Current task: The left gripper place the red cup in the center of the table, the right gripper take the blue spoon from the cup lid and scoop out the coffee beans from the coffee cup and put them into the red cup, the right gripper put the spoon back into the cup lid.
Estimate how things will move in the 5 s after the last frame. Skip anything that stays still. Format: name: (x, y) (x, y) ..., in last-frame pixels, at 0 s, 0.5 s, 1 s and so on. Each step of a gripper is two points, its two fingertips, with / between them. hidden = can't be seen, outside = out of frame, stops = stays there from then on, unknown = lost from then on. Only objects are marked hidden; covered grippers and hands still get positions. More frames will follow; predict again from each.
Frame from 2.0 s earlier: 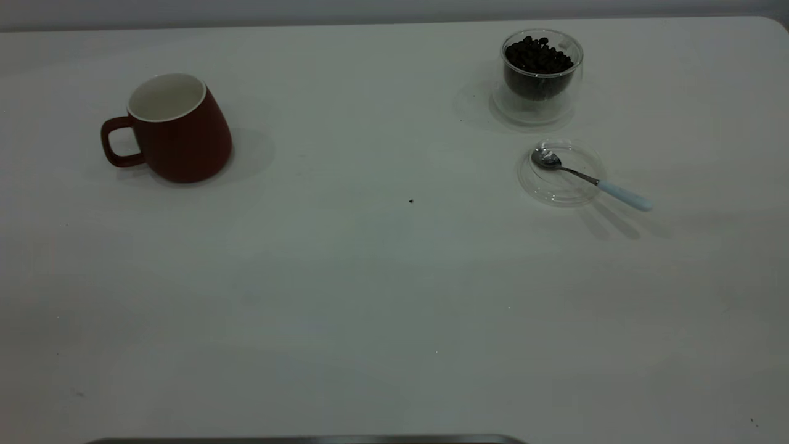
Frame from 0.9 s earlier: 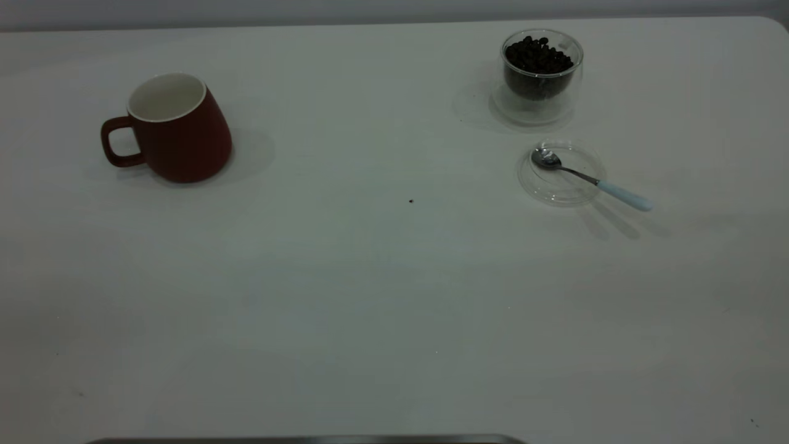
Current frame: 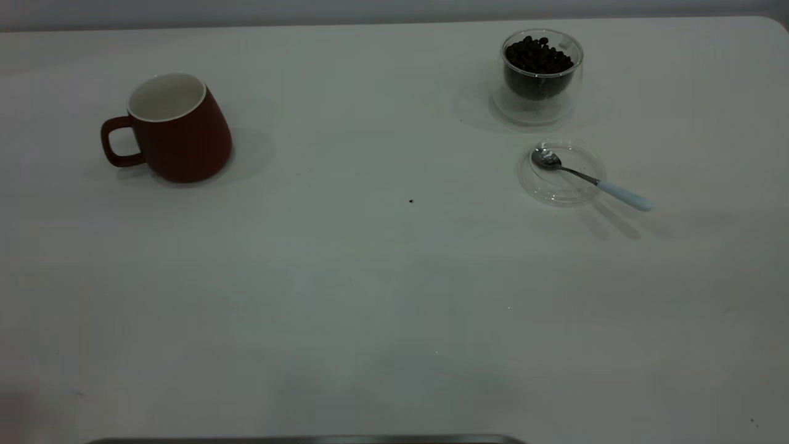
red cup: (169, 128) (169, 128) (169, 128) (169, 128) (169, 128) (275, 129) (378, 131) (399, 136) stops
robot's left gripper: outside outside (64, 86)/(86, 113) (88, 71)/(100, 102) (111, 98)/(119, 130) (201, 89)/(203, 125) (361, 84)/(360, 128) outside outside outside outside

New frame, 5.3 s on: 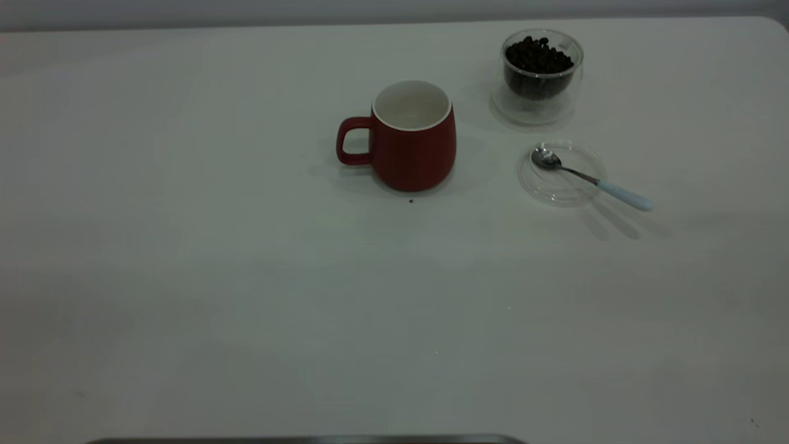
robot's right gripper: outside outside outside outside outside (699, 63)/(753, 104) (666, 105)/(697, 153) (658, 185)/(682, 233) (634, 183)/(652, 228) (624, 179)/(640, 222) (609, 180)/(624, 222)

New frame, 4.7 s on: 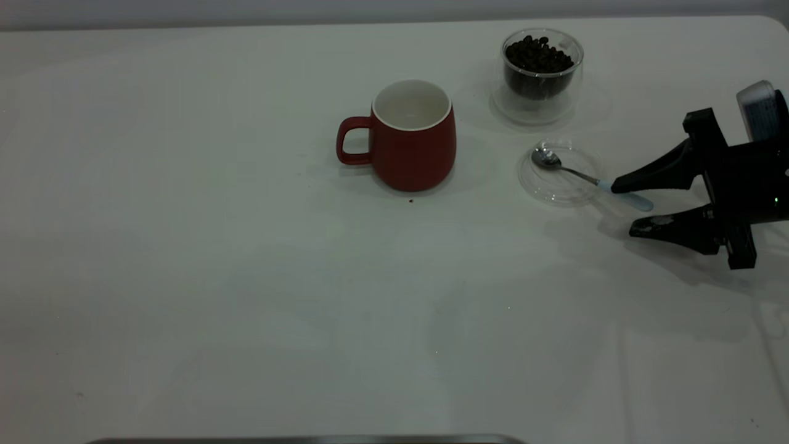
blue-handled spoon: (590, 179) (593, 180) (592, 175) (596, 173) (601, 171) (616, 140) (631, 75) (611, 40) (605, 51) (597, 60) (589, 66)
robot's right gripper: (617, 185)/(632, 228) (608, 184)/(621, 219) (610, 189)/(615, 206) (609, 187)/(614, 203) (617, 191)/(620, 200) (640, 166)/(644, 175) (658, 90)/(661, 100) (624, 55)/(629, 62) (614, 63)/(621, 68) (604, 79)/(612, 83) (585, 85)/(592, 91)

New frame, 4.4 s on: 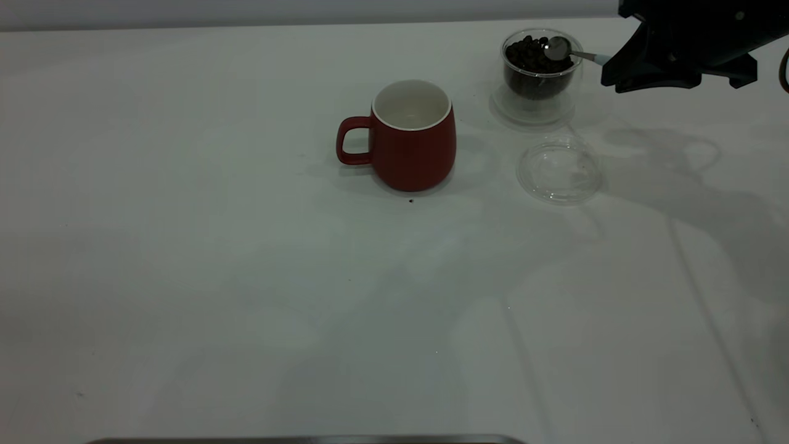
blue-handled spoon: (599, 59) (590, 65) (582, 70) (581, 62) (582, 49) (584, 36) (546, 50) (493, 74) (474, 86) (472, 93) (484, 73)
spoonful of coffee beans: (539, 58) (539, 58) (539, 58) (538, 47) (538, 34) (538, 20) (497, 35) (440, 61) (419, 72) hidden hidden
robot's right gripper: (607, 76)/(614, 80) (587, 86)/(594, 92) (584, 84)/(591, 91) (590, 75)/(593, 84) (582, 66)/(584, 76) (595, 48)/(596, 59) (583, 49)/(584, 60) (516, 86)/(518, 96) (511, 112)/(514, 121) (515, 121)/(518, 126) (522, 110)/(526, 114)

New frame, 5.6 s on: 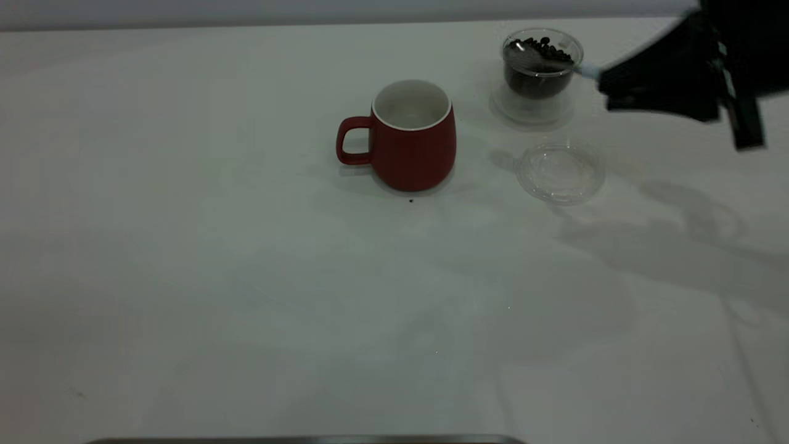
blue-handled spoon: (571, 69) (614, 141) (609, 169) (602, 163) (601, 157) (597, 161) (591, 165) (585, 168) stops
robot's right gripper: (609, 90)/(613, 101) (647, 158)/(652, 169) (623, 180)/(627, 191) (616, 171)/(619, 180) (611, 166)/(614, 175) (609, 158)/(616, 179) (608, 171)/(627, 214) (645, 181)/(677, 221) outside outside outside

